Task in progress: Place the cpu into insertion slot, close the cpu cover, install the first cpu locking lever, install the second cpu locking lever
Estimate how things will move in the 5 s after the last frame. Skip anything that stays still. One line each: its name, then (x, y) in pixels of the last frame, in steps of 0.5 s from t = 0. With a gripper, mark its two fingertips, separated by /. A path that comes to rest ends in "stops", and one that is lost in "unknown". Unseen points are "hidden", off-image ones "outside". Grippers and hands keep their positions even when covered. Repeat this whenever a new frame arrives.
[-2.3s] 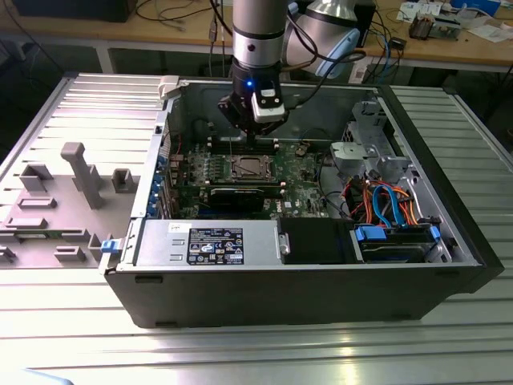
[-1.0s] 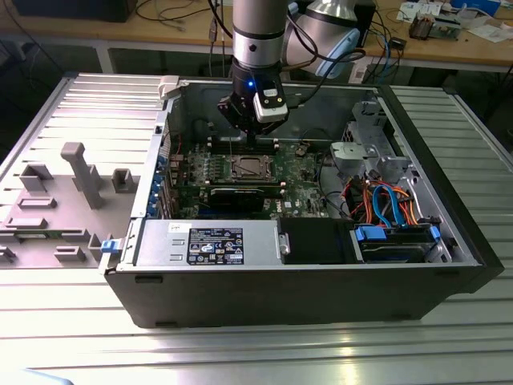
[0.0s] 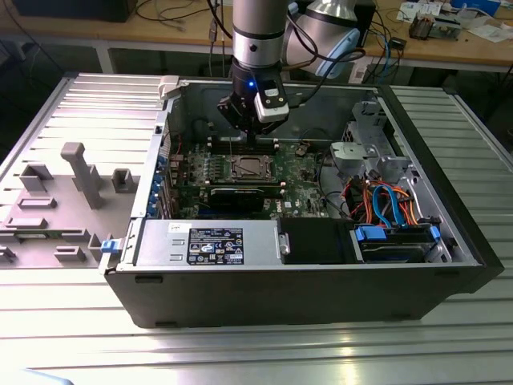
gripper: (251, 146)/(251, 146) (251, 146)/(251, 146) (251, 146)/(250, 146) (251, 146)/(250, 146) (248, 146)/(248, 146) (247, 146)/(247, 146) (247, 146)/(247, 146) (245, 146)/(245, 146) (240, 146)/(239, 146) stops

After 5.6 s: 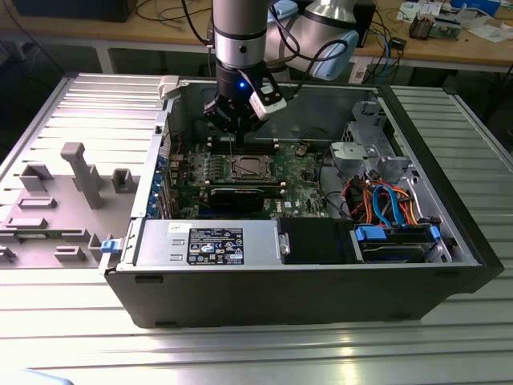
gripper: (239, 146)/(239, 146) (236, 146)/(236, 146) (230, 146)/(230, 146) (229, 146)/(228, 146) (229, 146)/(228, 146) (228, 146)/(228, 146) (225, 143)/(224, 143) (225, 140)/(224, 140) stops

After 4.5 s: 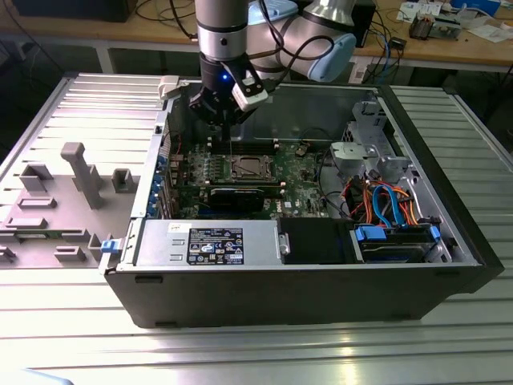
metal cpu locking lever: (231, 147) (231, 147) (231, 147) (231, 147) (232, 147) (241, 147) (246, 148) stops

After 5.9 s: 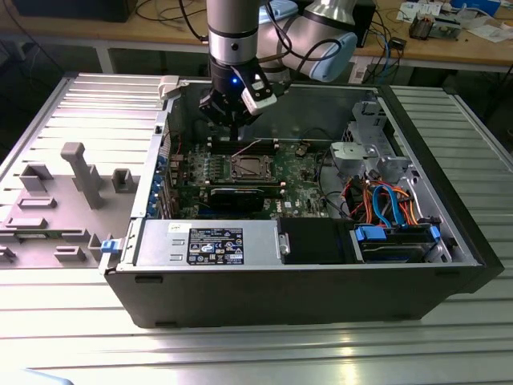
gripper: (234, 139)/(234, 139) (234, 139)/(234, 139) (236, 142)/(235, 142) (237, 143)/(237, 143) (240, 144)/(240, 144) stops

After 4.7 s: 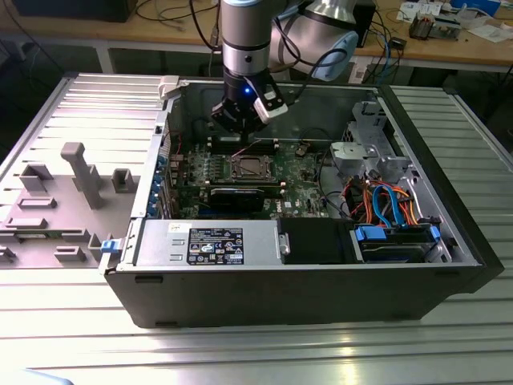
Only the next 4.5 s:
gripper: (244, 144)/(243, 144) (244, 144)/(244, 144) (244, 144)/(244, 144) (245, 145)/(245, 145) (246, 146)/(246, 146) (248, 146)/(248, 146) (249, 147)/(249, 147) (252, 148)/(251, 148) stops

